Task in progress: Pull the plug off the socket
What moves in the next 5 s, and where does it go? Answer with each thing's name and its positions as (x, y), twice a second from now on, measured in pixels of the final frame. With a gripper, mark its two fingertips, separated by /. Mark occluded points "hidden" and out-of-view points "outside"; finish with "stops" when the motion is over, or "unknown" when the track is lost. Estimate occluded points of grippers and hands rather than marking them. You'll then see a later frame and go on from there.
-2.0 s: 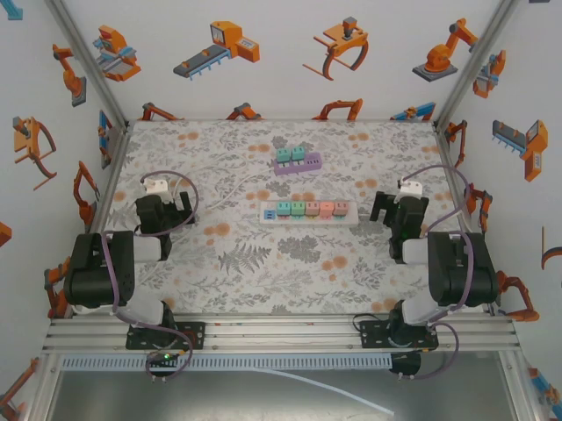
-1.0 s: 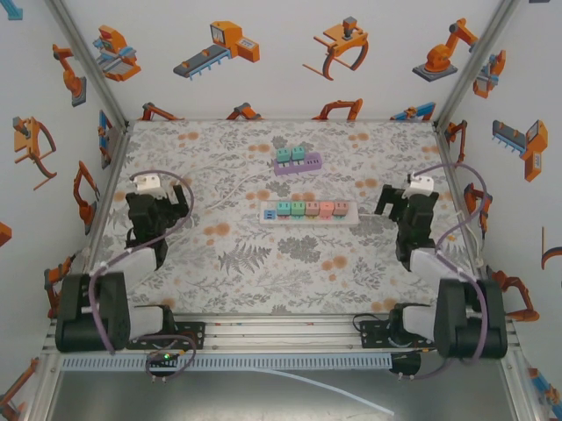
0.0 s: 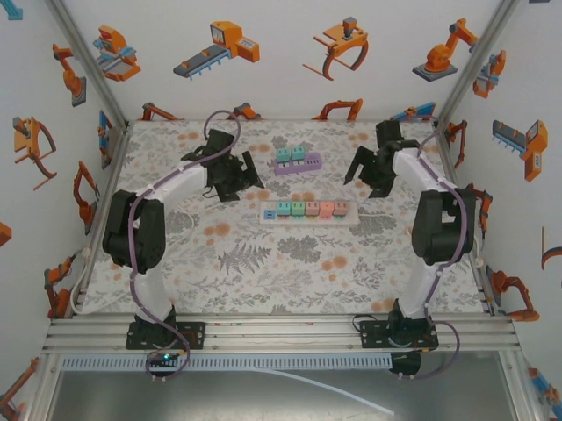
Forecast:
white power strip: (309, 212) (309, 212) (298, 223) (287, 234) (283, 239) stops
dusty pink plug: (341, 208) (341, 208) (330, 219) (319, 230) (314, 234) stops
coral plug: (326, 208) (326, 208) (315, 219) (304, 230) (299, 234) stops
dusty pink plug: (312, 208) (312, 208) (300, 219) (289, 230) (284, 234) stops
green plug: (298, 208) (298, 208) (286, 219) (274, 230) (270, 234) stops
teal plug: (283, 208) (283, 208) (271, 219) (259, 230) (255, 234) stops
robot's left gripper: (238, 186)/(258, 176) (244, 208)/(258, 201) (241, 219)/(253, 214) (225, 240)/(238, 235) (219, 226)/(236, 220) (218, 221)/(236, 217) (221, 223)/(238, 220) (222, 228)/(240, 225) stops
robot's right gripper: (354, 172)/(374, 184) (353, 194)/(364, 201) (341, 208)/(352, 213) (325, 216)/(337, 222) (328, 187)/(344, 190) (314, 227)/(324, 207) (306, 237)/(309, 219) (302, 232)/(303, 221) stops

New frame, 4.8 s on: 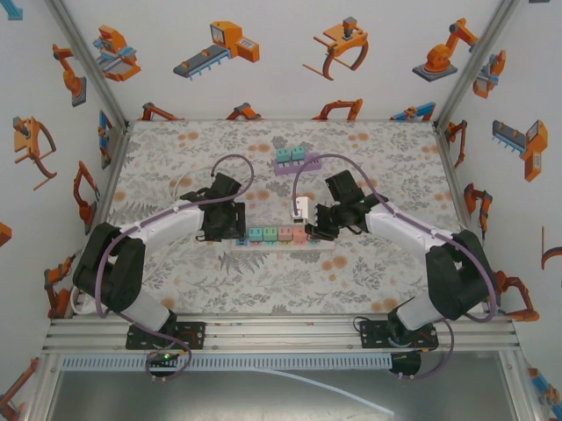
dusty pink plug: (314, 234) (314, 234) (314, 234) (315, 233) (318, 225) (322, 217) (329, 239) (335, 260) (336, 261) (338, 264) (340, 266)
robot's left gripper: (223, 227)/(242, 226) (224, 226)/(243, 226) (224, 226)/(243, 226) (224, 226)/(243, 226) (223, 225)/(243, 225) (229, 210)/(251, 211) (257, 211)/(275, 224) (257, 220)/(273, 234) (254, 220)/(272, 234) (246, 217)/(267, 229) (225, 213)/(252, 220)
robot's right gripper: (301, 233)/(302, 224) (301, 234)/(302, 224) (301, 234)/(302, 224) (302, 233)/(303, 223) (301, 223)/(302, 213) (316, 193)/(323, 188) (339, 219)/(345, 221) (345, 241)/(351, 245) (346, 244)/(353, 249) (352, 248)/(363, 255) (339, 228)/(351, 224)

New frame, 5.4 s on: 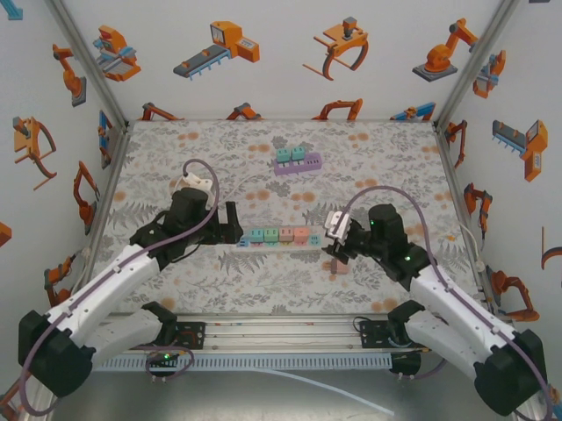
coral plug: (301, 234) (301, 234) (301, 234) (301, 234) (301, 234) (301, 234) (301, 232) (300, 225) (302, 211) (308, 226) (313, 256)
robot's left gripper: (209, 217)/(239, 217) (201, 225)/(231, 220) (205, 232)/(233, 227) (213, 232)/(237, 228) (216, 233)/(239, 229) (216, 233)/(240, 229) (217, 232)/(240, 228) (217, 231)/(241, 228) (216, 229)/(241, 226) (228, 210)/(251, 215) (262, 237)/(274, 261)
robot's right gripper: (317, 242)/(323, 224) (299, 233)/(300, 216) (293, 235)/(293, 221) (293, 235)/(292, 226) (292, 234)/(291, 224) (291, 233)/(290, 223) (289, 229)/(289, 220) (288, 226)/(288, 216) (292, 198)/(298, 191) (316, 203)/(324, 205) (319, 237)/(327, 242)

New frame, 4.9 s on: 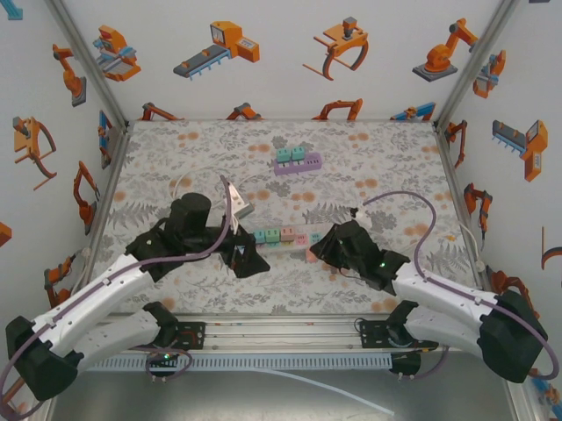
coral plug: (313, 254) (310, 261) (312, 262) (317, 265) stops
robot's left gripper: (258, 231)/(272, 253) (264, 238)/(275, 264) (261, 236)/(275, 261) (259, 235)/(274, 259) (257, 232)/(273, 256) (231, 221)/(257, 239) (204, 218)/(234, 220) (208, 226)/(236, 222) (217, 229)/(240, 225) stops
robot's right gripper: (320, 235)/(328, 239) (317, 242)/(324, 247) (320, 244)/(327, 249) (326, 246)/(334, 252) (331, 246)/(341, 252) (330, 216)/(349, 215) (292, 219)/(298, 199) (280, 235)/(279, 218) (281, 238)/(279, 227) (279, 236)/(279, 227) (278, 234)/(278, 225)

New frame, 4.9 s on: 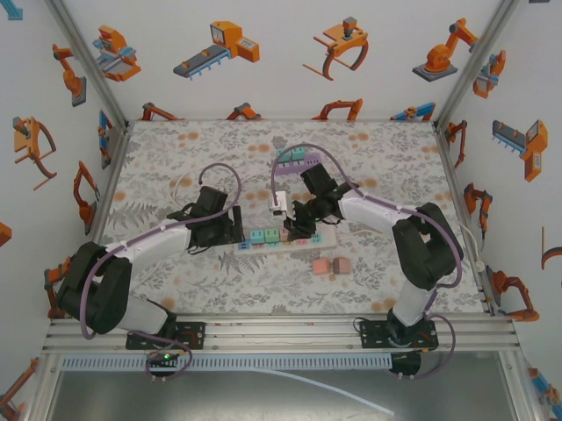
dusty pink plug: (287, 233) (287, 235) (287, 234) (286, 230) (295, 214) (325, 215) (353, 237) (360, 259) (361, 261) stops
robot's left gripper: (220, 229)/(241, 227) (219, 229)/(241, 227) (219, 229)/(241, 227) (217, 232)/(239, 230) (216, 222)/(240, 220) (233, 213)/(254, 222) (254, 223)/(269, 243) (261, 229)/(275, 248) (260, 227)/(276, 246) (257, 226)/(274, 245) (235, 215)/(261, 229)
robot's right gripper: (279, 234)/(278, 225) (279, 237)/(278, 227) (279, 234)/(278, 225) (278, 230)/(278, 220) (287, 201)/(293, 195) (329, 196)/(335, 200) (371, 227)/(376, 233) (368, 245)/(373, 251) (365, 250)/(372, 259) (370, 250)/(379, 262) (371, 226)/(383, 237)

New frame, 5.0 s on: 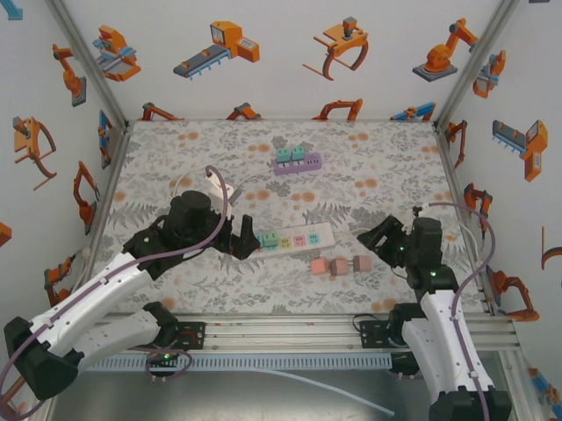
green plug: (270, 239) (270, 239) (270, 239) (270, 239) (270, 239) (270, 239) (269, 240) (269, 240) (267, 235) (265, 223) (263, 216)
robot's left gripper: (235, 215)/(260, 229) (207, 210)/(237, 211) (201, 222)/(231, 219) (202, 230)/(232, 228) (212, 230)/(239, 228) (217, 235)/(241, 233) (217, 234)/(241, 233) (217, 235)/(241, 233) (217, 235)/(241, 233) (216, 235)/(241, 233) (210, 233)/(235, 232)
robot's right gripper: (371, 226)/(382, 236) (318, 223)/(332, 211) (276, 243)/(276, 221) (261, 244)/(259, 229) (260, 242)/(258, 232) (259, 241)/(258, 232) (258, 239)/(258, 230) (257, 241)/(257, 232) (256, 235)/(256, 226) (251, 222)/(252, 213) (256, 192)/(263, 186)

